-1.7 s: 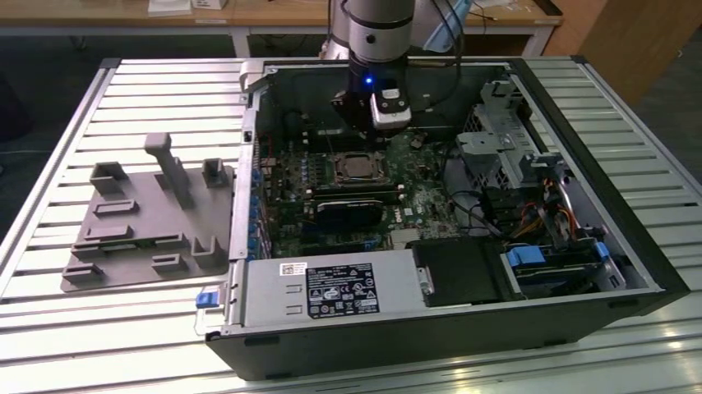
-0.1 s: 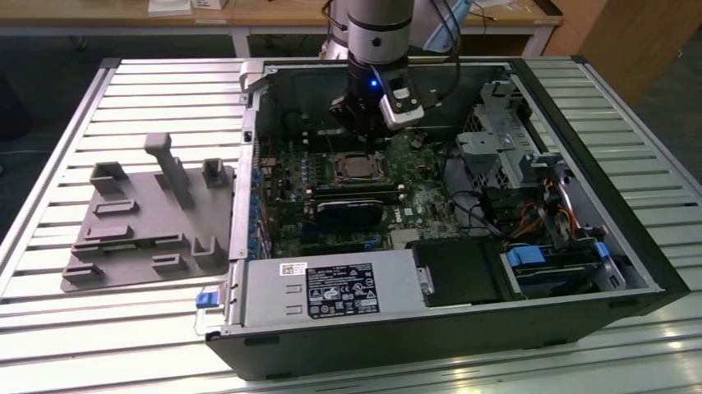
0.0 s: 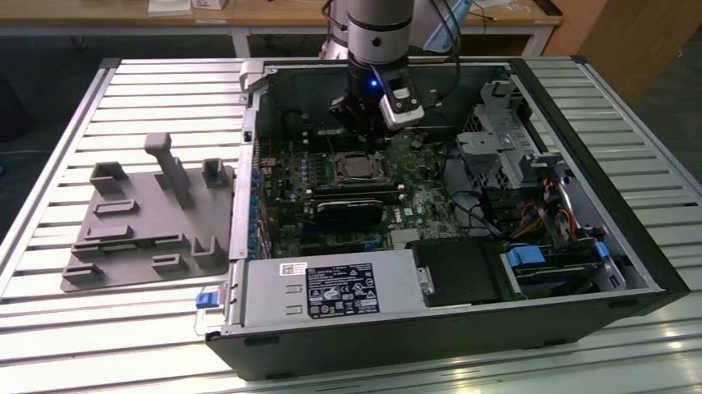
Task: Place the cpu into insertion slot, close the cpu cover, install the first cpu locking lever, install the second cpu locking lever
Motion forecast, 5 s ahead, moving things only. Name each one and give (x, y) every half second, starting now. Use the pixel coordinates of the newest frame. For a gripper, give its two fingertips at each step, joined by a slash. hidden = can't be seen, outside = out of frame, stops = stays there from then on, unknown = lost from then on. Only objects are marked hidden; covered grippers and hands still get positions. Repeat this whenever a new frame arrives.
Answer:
gripper: (370, 156)/(370, 156) (368, 157)/(367, 157) (362, 159)/(362, 159) (362, 158)/(362, 158) (361, 159)/(361, 159) (361, 159)/(360, 159) (357, 162)/(356, 162) (355, 163)/(354, 163) stops

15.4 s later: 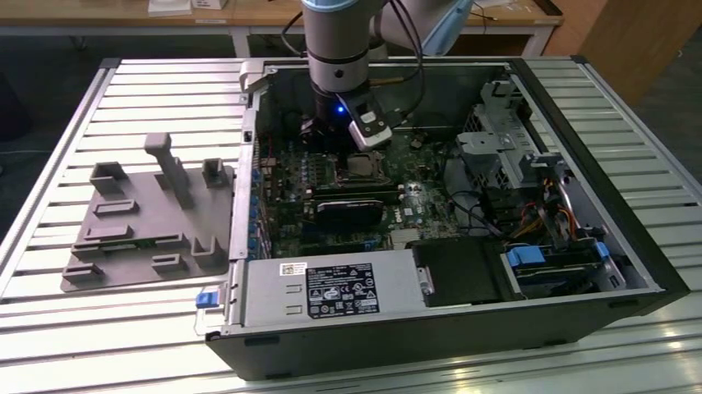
gripper: (345, 170)/(344, 170) (345, 170)/(344, 170) (345, 170)/(345, 170) (345, 169)/(345, 169) (346, 167)/(345, 167) (347, 166)/(346, 166) (354, 166)/(354, 166) (360, 165)/(359, 165) (360, 164)/(360, 164) (361, 158)/(360, 158) (361, 153)/(361, 153)

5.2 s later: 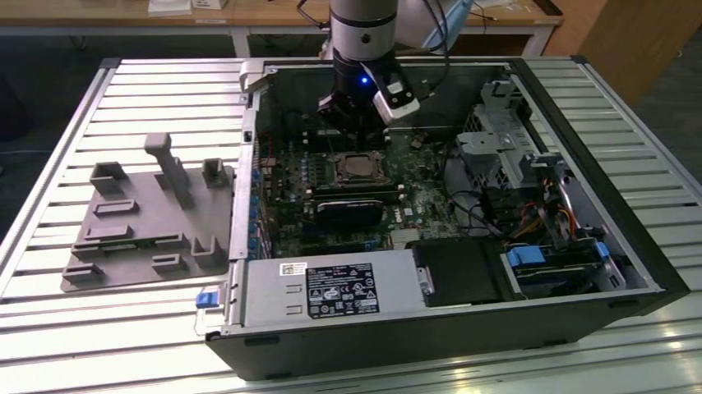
gripper: (361, 153)/(361, 153) (361, 153)/(361, 153) (361, 153)/(361, 153) (361, 153)/(360, 153) (354, 153)/(354, 153) (345, 153)/(345, 153) (336, 154)/(335, 154) (329, 154)/(329, 154) (325, 152)/(325, 152) (322, 146)/(321, 146) (320, 141)/(320, 141)

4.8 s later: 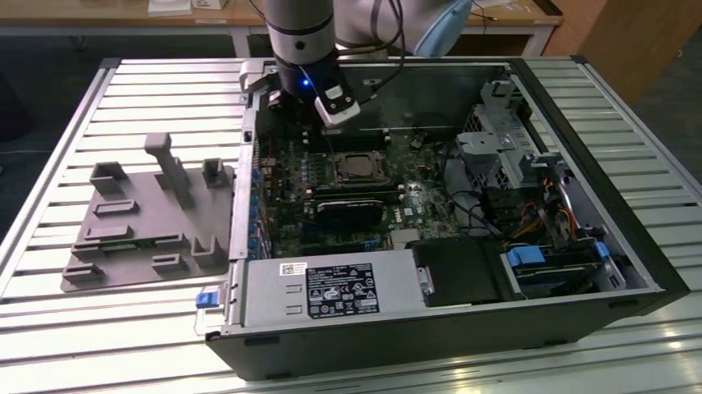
metal CPU locking lever: (330, 143) (330, 143) (331, 143) (332, 141) (343, 142) (352, 144) stops
gripper: (320, 143)/(320, 143) (320, 140)/(319, 140) (322, 140)/(322, 140) (330, 140)/(329, 140) (338, 139)/(337, 139) (343, 139)/(343, 139) (343, 139)/(343, 139) (346, 142)/(345, 142) (350, 146)/(349, 146) (353, 149)/(352, 149) (358, 149)/(357, 149)

